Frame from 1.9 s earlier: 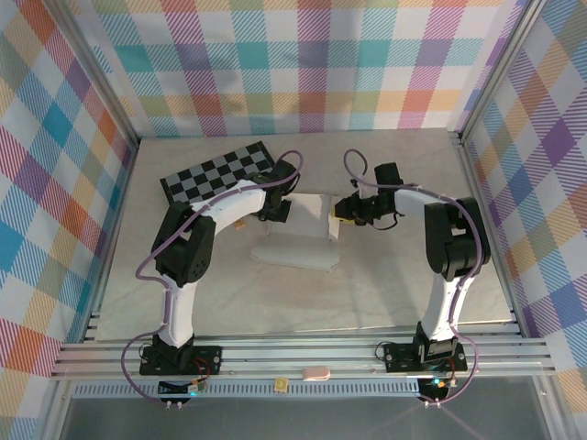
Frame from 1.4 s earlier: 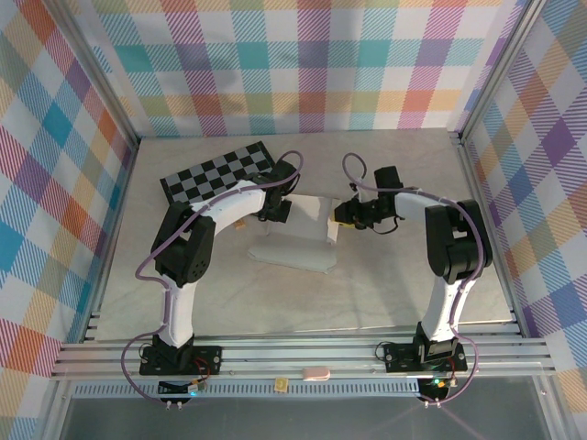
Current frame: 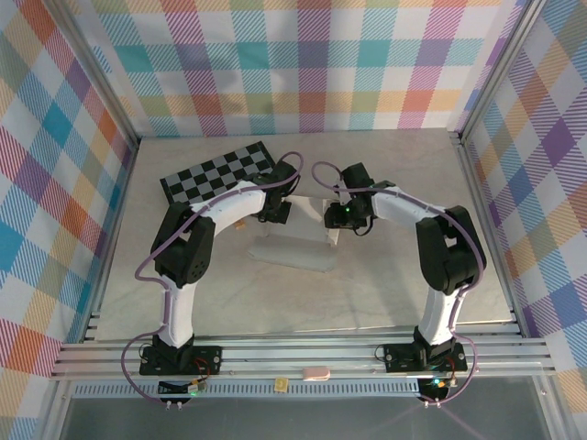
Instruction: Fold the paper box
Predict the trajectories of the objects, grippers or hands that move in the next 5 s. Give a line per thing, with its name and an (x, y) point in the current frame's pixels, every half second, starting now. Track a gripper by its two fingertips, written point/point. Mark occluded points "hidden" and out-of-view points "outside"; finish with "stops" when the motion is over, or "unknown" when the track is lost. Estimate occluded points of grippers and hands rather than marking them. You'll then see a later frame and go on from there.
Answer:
robot's right gripper: (328, 225)/(337, 225) (329, 225)/(335, 225) (338, 221)/(347, 223) (342, 222)/(350, 230) (334, 221)/(346, 227) (336, 233)/(348, 233) (342, 234)/(342, 234) (333, 231)/(333, 231) (324, 231)/(331, 230) (341, 189)/(352, 196) (356, 220)/(360, 226)

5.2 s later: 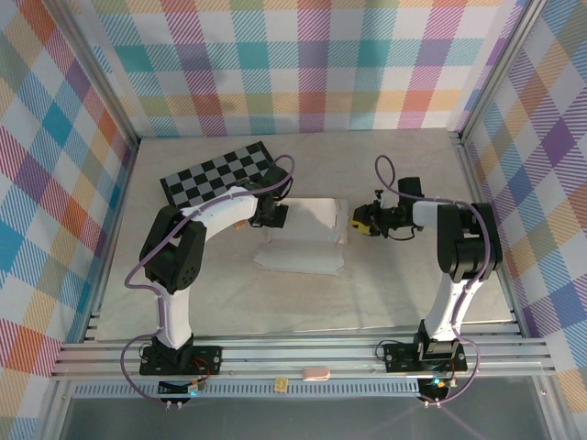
robot's right gripper: (349, 220)/(353, 225) (340, 223)/(343, 227) (337, 219)/(341, 222) (331, 219)/(337, 222) (329, 223)/(337, 224) (334, 222)/(336, 222) (335, 225)/(339, 224) (341, 226)/(341, 226) (341, 226)/(344, 226) (338, 228)/(345, 228) (338, 232)/(345, 233)

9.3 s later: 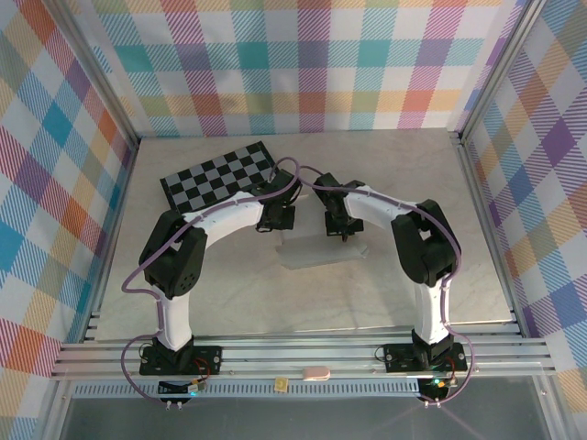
robot's right gripper: (346, 230)/(347, 230) (336, 214)/(350, 215) (340, 225)/(343, 225) (345, 230)/(345, 230) (345, 231)/(345, 231) (343, 232)/(344, 232) (346, 235)/(346, 235) (347, 236)/(348, 236) (347, 236)/(347, 236) (349, 232)/(349, 232) (349, 231)/(350, 231)

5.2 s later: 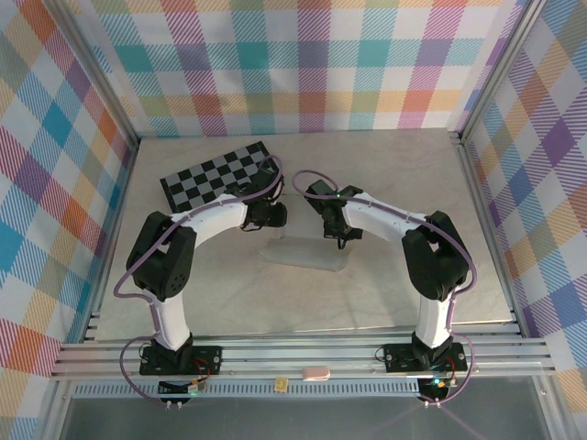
white paper box: (309, 233) (307, 232) (305, 231) (311, 230) (333, 221) (351, 212) (350, 212) (349, 214) (348, 217) (347, 219) (342, 216)
robot's left gripper: (272, 218)/(280, 218) (280, 216)/(280, 216) (277, 215)/(277, 215) (267, 205)/(287, 205) (260, 194)/(280, 192) (256, 198)/(275, 196) (255, 198)/(275, 196) (270, 204)/(288, 202) (272, 217)/(287, 215) (265, 220)/(281, 218) (257, 228)/(272, 227)
robot's right gripper: (348, 231)/(348, 231) (347, 231)/(347, 231) (345, 232)/(345, 232) (349, 231)/(349, 231) (365, 237)/(365, 238) (350, 250)/(350, 250) (344, 240)/(344, 251) (342, 175)/(355, 189) (317, 179)/(328, 183) (333, 181)/(333, 181) (354, 180)/(354, 180)

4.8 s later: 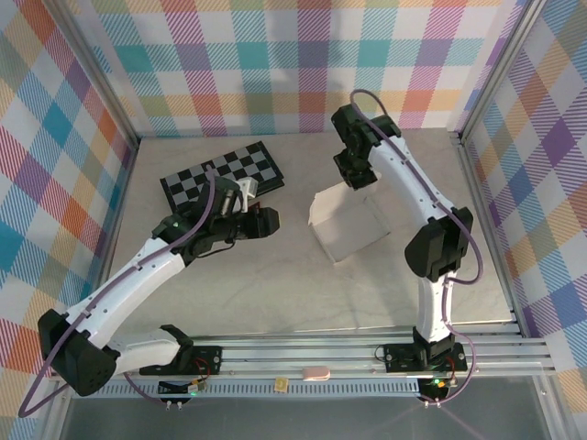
white paper box: (348, 219) (336, 212) (337, 217) (338, 220) (338, 220) (338, 219) (339, 216) (336, 214) (325, 199) (319, 194) (318, 205)
robot's left gripper: (261, 221)/(277, 220) (254, 234)/(269, 233) (254, 232)/(272, 232) (277, 205)/(292, 206) (286, 197)/(300, 201) (294, 195)/(305, 198) (303, 196)/(307, 197) (305, 196)/(305, 196) (295, 178)/(295, 178) (288, 185)/(288, 185) (289, 189)/(289, 189)
robot's right gripper: (350, 180)/(350, 180) (349, 179)/(349, 179) (349, 174)/(349, 187) (385, 164)/(402, 175) (380, 201)/(395, 202) (376, 197)/(385, 197) (377, 198)/(382, 198) (376, 199)/(376, 199) (363, 183)/(363, 183) (353, 183)/(353, 183) (353, 190)/(353, 190)

